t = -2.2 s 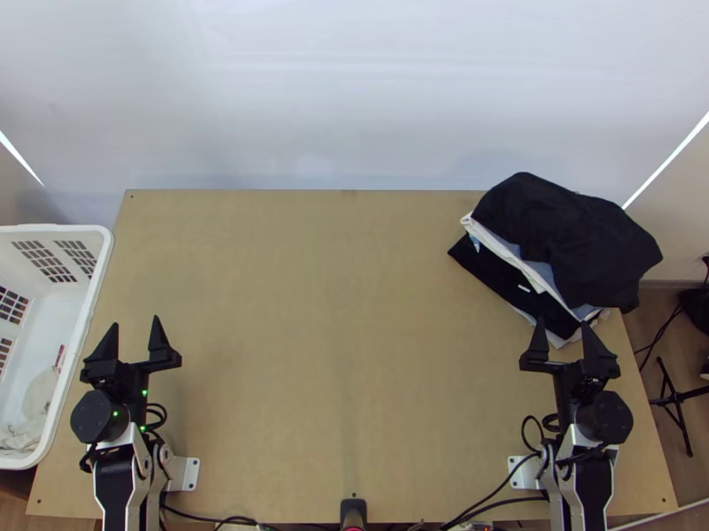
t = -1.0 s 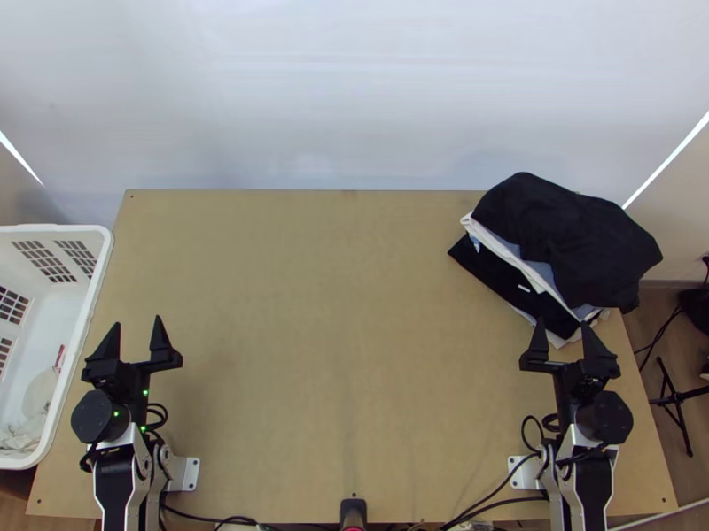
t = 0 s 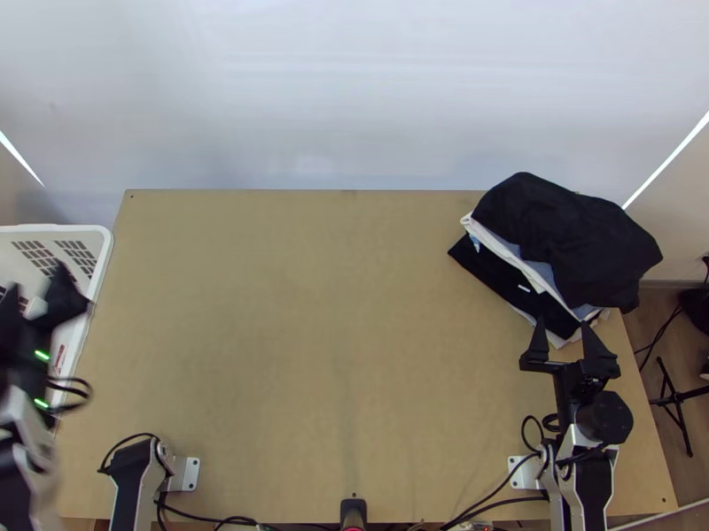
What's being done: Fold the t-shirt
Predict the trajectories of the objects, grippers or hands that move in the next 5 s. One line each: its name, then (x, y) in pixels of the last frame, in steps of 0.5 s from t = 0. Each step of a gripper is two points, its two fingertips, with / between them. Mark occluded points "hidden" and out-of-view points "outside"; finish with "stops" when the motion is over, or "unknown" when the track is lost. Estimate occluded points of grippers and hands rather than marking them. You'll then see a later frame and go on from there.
cream t-shirt: (27, 414) (27, 414) (27, 414) (27, 414) (27, 414) (26, 413) (25, 366) (49, 275) (116, 255) (203, 301) (273, 312)
robot's left gripper: (24, 282)/(71, 260) outside outside outside/(9, 369) (19, 413)/(50, 391) (30, 423)/(44, 415) outside outside (117, 216)/(117, 216) (275, 302)/(275, 302) (364, 307)/(364, 307)

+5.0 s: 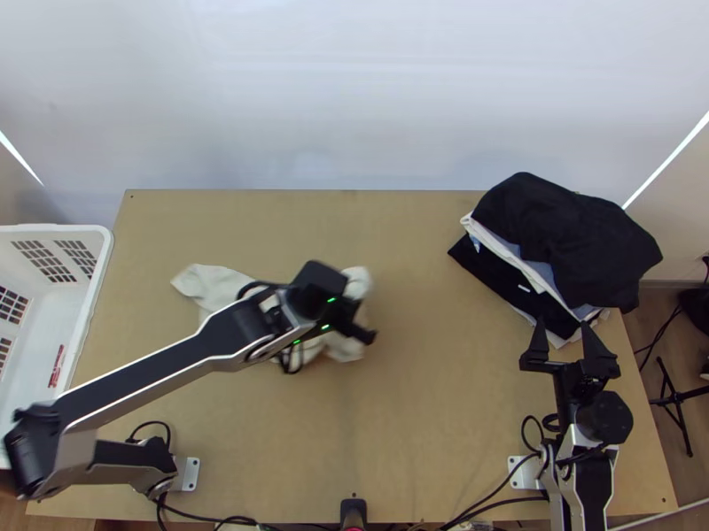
cream t-shirt: (273, 312) (409, 291) (424, 287) (347, 317) (329, 317) (315, 316) stops
robot's left gripper: (364, 307)/(364, 307) (449, 230)/(449, 230) (346, 218)/(346, 218) (234, 300)/(234, 300) (207, 311)/(210, 311) (169, 247)/(203, 243) (114, 237)/(153, 230) (99, 270)/(140, 256) (103, 284)/(144, 269) (112, 284)/(152, 270) (119, 281)/(157, 266)
robot's right gripper: (536, 317)/(581, 321) (536, 317)/(581, 321) (536, 317)/(581, 321) (536, 317)/(581, 321) (536, 317)/(581, 321) (536, 317)/(581, 321) (536, 317)/(581, 321) (536, 317)/(581, 321) (520, 318)/(561, 319) (486, 302)/(525, 300) (418, 306)/(449, 317)

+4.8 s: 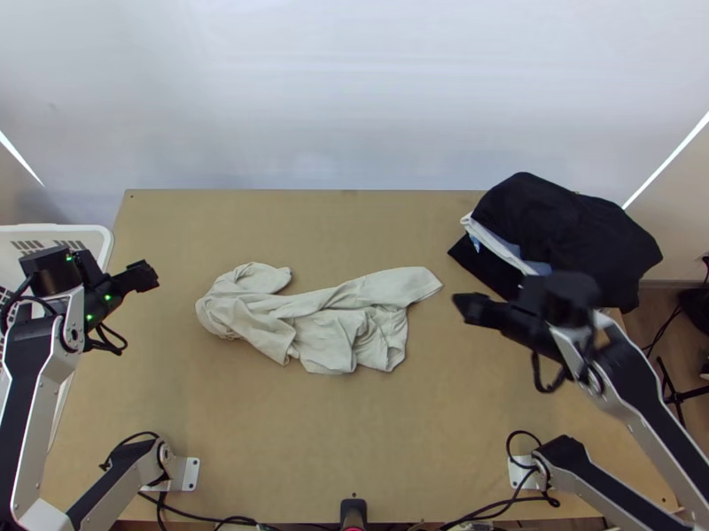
robot's left gripper: (116, 282)/(156, 267) (117, 278)/(156, 264) (110, 273)/(150, 258) (104, 269)/(145, 254) (103, 268)/(145, 253) (103, 263)/(144, 249) (104, 267)/(145, 252) (102, 269)/(143, 254) stops
robot's right gripper: (445, 297)/(477, 305) (393, 309)/(421, 321) (387, 297)/(400, 301) (378, 294)/(397, 298) (385, 296)/(416, 301) (390, 294)/(397, 294) (385, 257)/(398, 258) (384, 265)/(409, 268) (380, 284)/(401, 285) (391, 284)/(392, 284) (415, 330)/(418, 330)

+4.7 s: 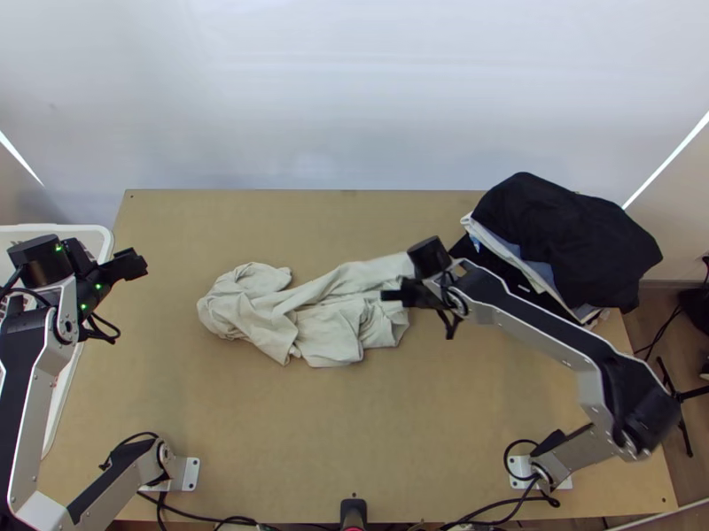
robot's right gripper: (403, 295)/(403, 295) (413, 330)/(428, 330) (403, 305)/(420, 306) (401, 309)/(417, 310) (395, 290)/(410, 290) (397, 272)/(413, 272) (400, 277)/(416, 277) (401, 291)/(417, 291) (400, 291)/(415, 291) (402, 297)/(413, 297) (421, 266)/(421, 266)

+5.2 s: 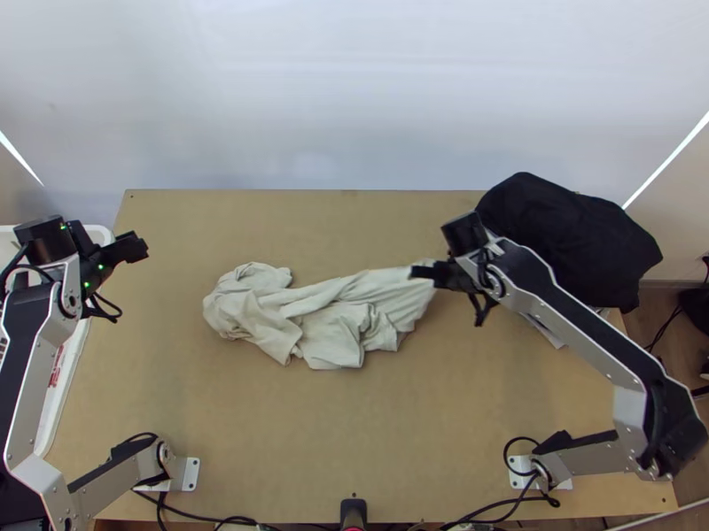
cream t-shirt: (317, 313) (326, 317) (330, 319) (330, 313) (314, 206) (301, 284) (308, 284) (316, 288) (325, 293) stops
robot's left gripper: (101, 253)/(141, 239) (161, 272)/(202, 270) (230, 297)/(265, 310) (248, 267)/(250, 267) (191, 134)/(191, 134) (216, 270)/(216, 270) (237, 282)/(237, 282) (198, 239)/(203, 237) (158, 188)/(196, 187) (203, 249)/(232, 285) (233, 340)/(244, 377)
robot's right gripper: (439, 277)/(440, 277) (460, 311)/(460, 311) (458, 308)/(459, 308) (456, 283)/(457, 283) (463, 197)/(463, 197) (463, 281)/(463, 281) (455, 293)/(456, 293) (449, 293)/(449, 293) stops

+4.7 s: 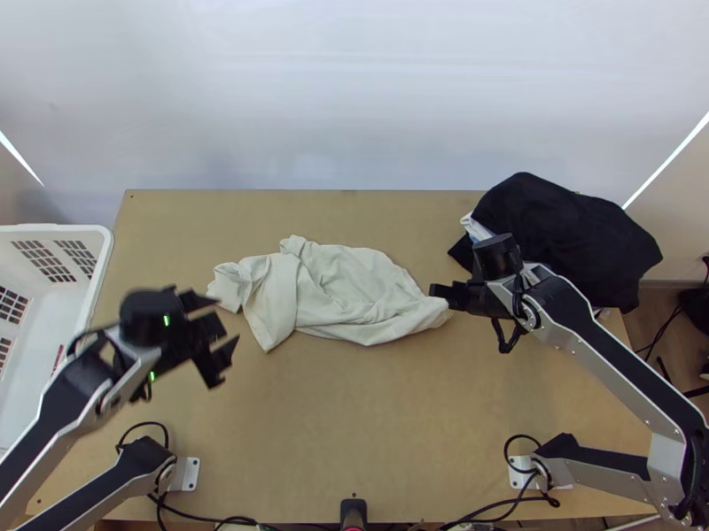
cream t-shirt: (325, 293) (325, 293) (325, 293) (325, 293) (325, 293) (325, 291) (328, 291) (328, 290) (326, 289) (312, 232) (341, 199)
robot's left gripper: (223, 301)/(241, 337) (241, 349)/(249, 379) (259, 354)/(264, 376) (266, 346)/(272, 367) (264, 336)/(269, 351) (270, 317)/(270, 317) (260, 273)/(260, 273) (248, 249)/(248, 249) (237, 227)/(237, 227) (187, 147)/(187, 147) (110, 144)/(110, 144)
robot's right gripper: (446, 297)/(446, 297) (445, 295)/(445, 295) (444, 294)/(445, 294) (444, 296)/(445, 296) (444, 294)/(445, 294) (444, 292)/(444, 292) (443, 291)/(443, 291) (444, 293)/(445, 293) (449, 286)/(450, 286) (492, 196)/(492, 196) (553, 144)/(554, 144)

